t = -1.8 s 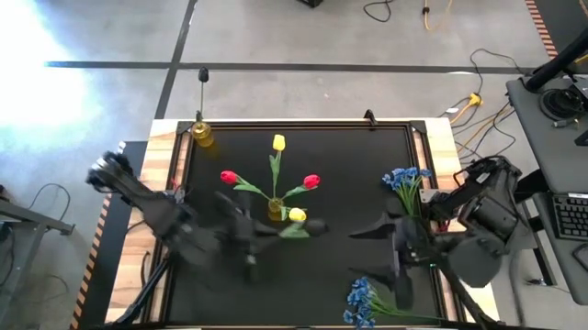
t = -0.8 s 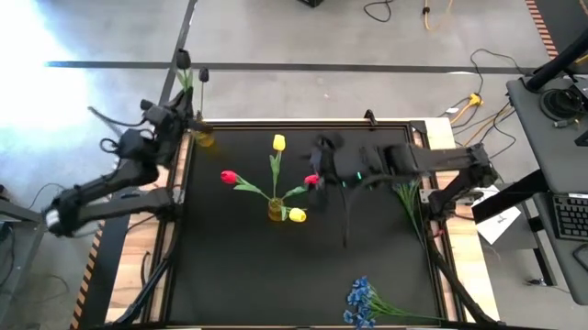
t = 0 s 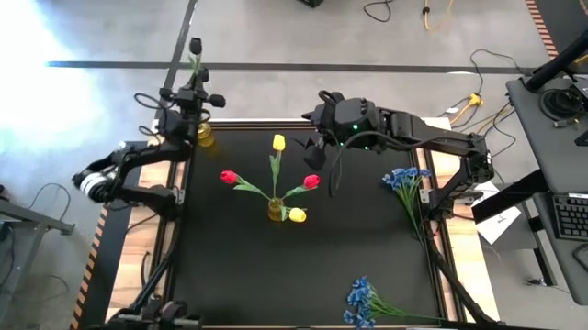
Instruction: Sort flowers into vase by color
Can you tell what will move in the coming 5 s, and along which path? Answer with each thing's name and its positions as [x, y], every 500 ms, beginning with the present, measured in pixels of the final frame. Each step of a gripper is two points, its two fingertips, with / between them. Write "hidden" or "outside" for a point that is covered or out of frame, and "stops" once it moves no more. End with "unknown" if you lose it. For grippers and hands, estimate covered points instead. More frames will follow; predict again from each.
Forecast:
black tulip with green leaves: [195, 72] [190, 73] [195, 78] [199, 86] [198, 90] stops
blue flower bunch: [407, 191] [407, 191] [407, 191] [407, 191] [407, 191] [407, 191] [407, 191] [407, 191] [407, 191] [405, 190] [392, 178]
left gripper: [195, 73]/[198, 74] [189, 75]/[193, 76] [194, 81]/[198, 82] [198, 88]/[202, 89] [198, 97]/[201, 99] [195, 111]/[197, 116] [193, 126]/[193, 133] [195, 129]/[193, 137] [210, 135]/[208, 143] [213, 138]/[211, 145] [208, 135]/[206, 142]
right gripper: [301, 115]/[293, 138] [304, 116]/[295, 138] [307, 117]/[297, 139] [311, 119]/[301, 140] [320, 125]/[312, 147] [337, 143]/[331, 165] [354, 162]/[351, 183] [370, 172]/[370, 195] [383, 177]/[395, 193] [392, 183]/[404, 190] [387, 178]/[391, 181]

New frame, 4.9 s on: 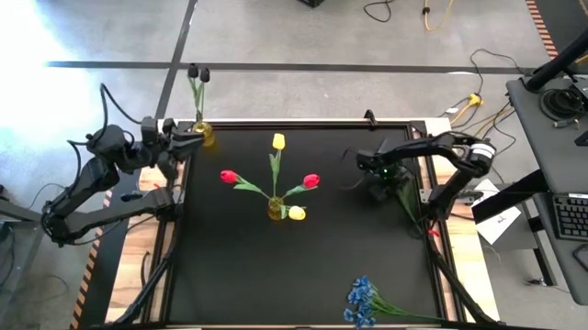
blue flower bunch: [402, 189] [350, 134] [303, 103] [255, 101] [236, 112] [234, 119] [209, 93] [195, 80] [194, 81] [194, 83] [198, 88]
left gripper: [205, 134]/[203, 141] [219, 138]/[216, 145] [213, 139]/[212, 147] [225, 131]/[233, 141] [240, 126]/[248, 135] [246, 129]/[250, 134] [215, 108]/[219, 111] [198, 96]/[202, 98] stops
right gripper: [397, 188]/[401, 190] [348, 141]/[351, 144] [301, 118]/[303, 122] [257, 114]/[258, 119] [242, 122]/[244, 126] [241, 125]/[244, 133] [252, 112]/[252, 130] [260, 107]/[258, 128] [264, 109]/[262, 128] [268, 112]/[265, 128] [270, 115]/[267, 131]

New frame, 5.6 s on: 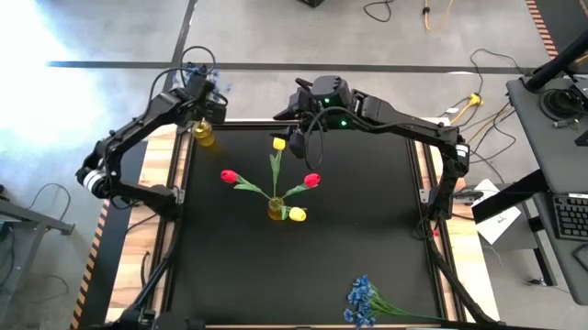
blue flower bunch: [204, 93] [209, 98] [208, 100] [204, 100] [201, 101] [198, 104] stops
left gripper: [204, 97]/[208, 100] [205, 102]/[208, 104] [204, 103]/[208, 106] [204, 103]/[207, 106] [203, 104]/[207, 107] [202, 105]/[207, 109] [196, 106]/[210, 116] [185, 124]/[206, 139] [182, 143]/[201, 162] [192, 140]/[207, 161] [197, 145]/[211, 167]
right gripper: [273, 118]/[269, 135] [274, 121]/[270, 138] [275, 123]/[271, 140] [276, 125]/[272, 141] [277, 126]/[273, 142] [281, 127]/[277, 143] [287, 128]/[283, 144] [304, 142]/[303, 163] [331, 201]/[339, 229] [363, 267]/[374, 293] [379, 295]/[386, 316]

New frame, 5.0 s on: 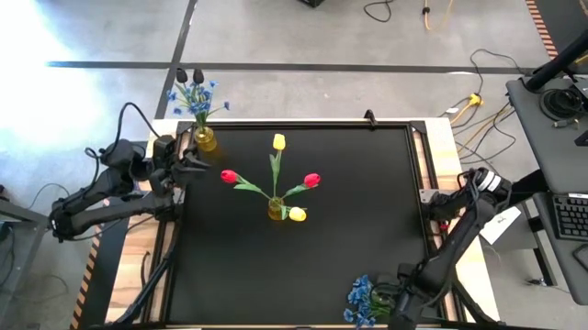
blue flower bunch: [375, 304] [356, 291] [337, 278] [315, 260] [297, 230] [294, 214] [295, 208] [271, 190] [231, 162] [191, 133] [172, 123]
left gripper: [197, 145]/[211, 167] [194, 139]/[203, 161] [192, 134]/[195, 156] [190, 129]/[188, 150] [229, 163]/[221, 181] [269, 196]/[257, 216] [293, 208]/[284, 227] [279, 195]/[273, 210] [241, 168]/[236, 178] [202, 141]/[199, 147] [190, 134]/[188, 139]
right gripper: [379, 295]/[386, 316] [364, 284]/[368, 299] [349, 272]/[350, 282] [331, 257]/[330, 262] [314, 237]/[313, 242] [310, 228]/[309, 232] [308, 222]/[307, 227] [311, 216]/[310, 226] [316, 208]/[315, 226] [321, 199]/[320, 226] [321, 191]/[318, 220]

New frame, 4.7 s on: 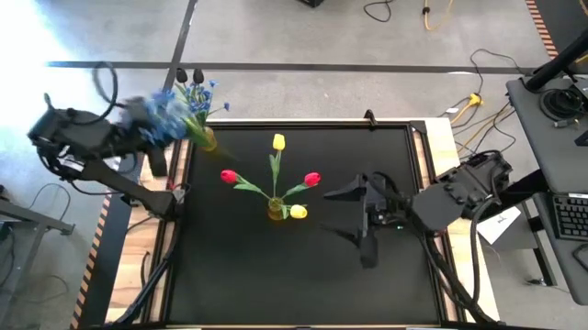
blue flower bunch: [175, 122] [170, 123] [174, 116] [180, 112] [182, 109] [182, 110] [181, 111] [187, 115] [187, 119] [187, 122] [187, 124]
left gripper: [187, 130]/[185, 135] [192, 137]/[190, 142] [194, 125]/[194, 130] [195, 114]/[197, 118] [193, 110]/[195, 114] [195, 112]/[197, 115] [195, 112]/[197, 115] [198, 113]/[205, 123] [190, 121]/[201, 139] [195, 148]/[201, 169] [218, 194]/[206, 209]
right gripper: [322, 196]/[322, 226] [319, 188]/[315, 215] [318, 182]/[313, 206] [317, 178]/[312, 201] [316, 175]/[311, 199] [316, 172]/[311, 196] [316, 173]/[311, 197] [318, 174]/[311, 198] [317, 184]/[313, 209] [319, 195]/[317, 221] [327, 207]/[327, 233]

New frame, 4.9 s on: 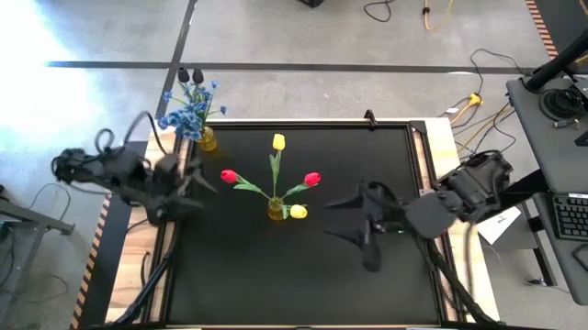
left gripper: [217, 192]/[204, 207] [225, 201]/[214, 217] [232, 211]/[224, 228] [239, 212]/[233, 228] [244, 197]/[243, 213] [242, 193]/[240, 208] [235, 190]/[233, 207] [233, 191]/[233, 208] stops
right gripper: [323, 206]/[323, 231] [342, 210]/[340, 242] [362, 215]/[357, 252] [374, 206]/[367, 246] [378, 179]/[370, 214] [373, 186]/[370, 196] [373, 185]/[372, 189] [370, 185]/[370, 189] [369, 185]/[369, 189] [370, 188]/[370, 192] [370, 191]/[370, 194]

